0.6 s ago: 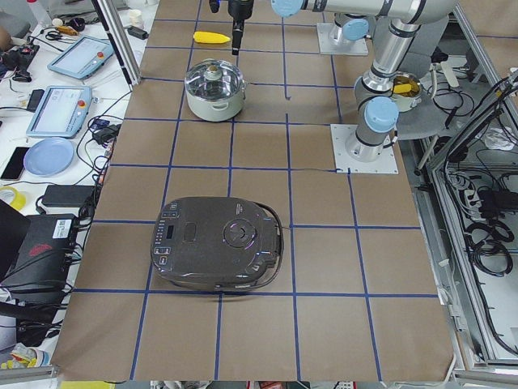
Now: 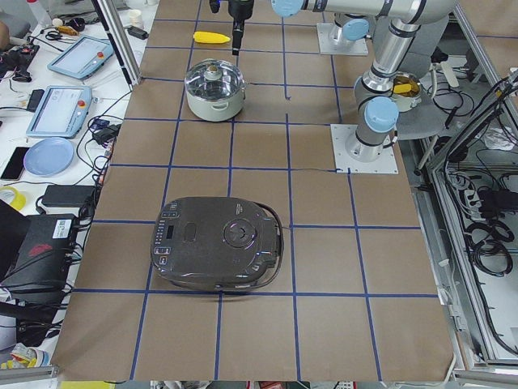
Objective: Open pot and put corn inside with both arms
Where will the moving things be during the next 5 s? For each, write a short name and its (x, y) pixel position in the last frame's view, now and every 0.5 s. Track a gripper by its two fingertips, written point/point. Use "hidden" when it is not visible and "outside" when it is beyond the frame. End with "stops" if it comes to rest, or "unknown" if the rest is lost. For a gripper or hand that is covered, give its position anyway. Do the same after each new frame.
right gripper: (236, 55)/(236, 49) (236, 55)/(236, 49) (236, 55)/(236, 50) (236, 56)/(236, 50) (236, 56)/(236, 51) (234, 58)/(234, 53) (227, 62)/(227, 57) (219, 68)/(220, 62) (211, 75)/(211, 69) (206, 80)/(206, 73) (208, 79)/(208, 73)

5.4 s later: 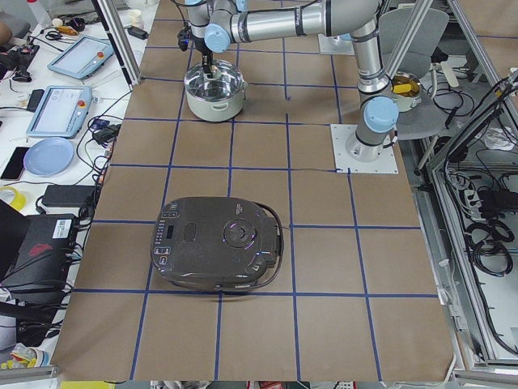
glass pot lid: (214, 79) (206, 75) (205, 113) (207, 140) (215, 153) (223, 165) stops
yellow corn cob: hidden (211, 36) (207, 30) (206, 34) (209, 51) (211, 67) (212, 75) (213, 84) (214, 91) stops
right gripper: (210, 78)/(210, 73) (203, 74)/(203, 69) (200, 111)/(199, 106) (202, 139)/(201, 133) (211, 153)/(210, 147) (220, 164)/(219, 158) (224, 144)/(223, 138) (227, 125)/(227, 118) (231, 104)/(231, 97) (235, 77)/(235, 71) (239, 54)/(239, 49)
left gripper: (206, 41)/(206, 36) (206, 41)/(206, 36) (202, 34)/(202, 30) (200, 38)/(201, 33) (203, 55)/(203, 49) (205, 71)/(205, 65) (203, 74)/(203, 68) (201, 76)/(202, 70) (199, 79)/(200, 72) outside outside

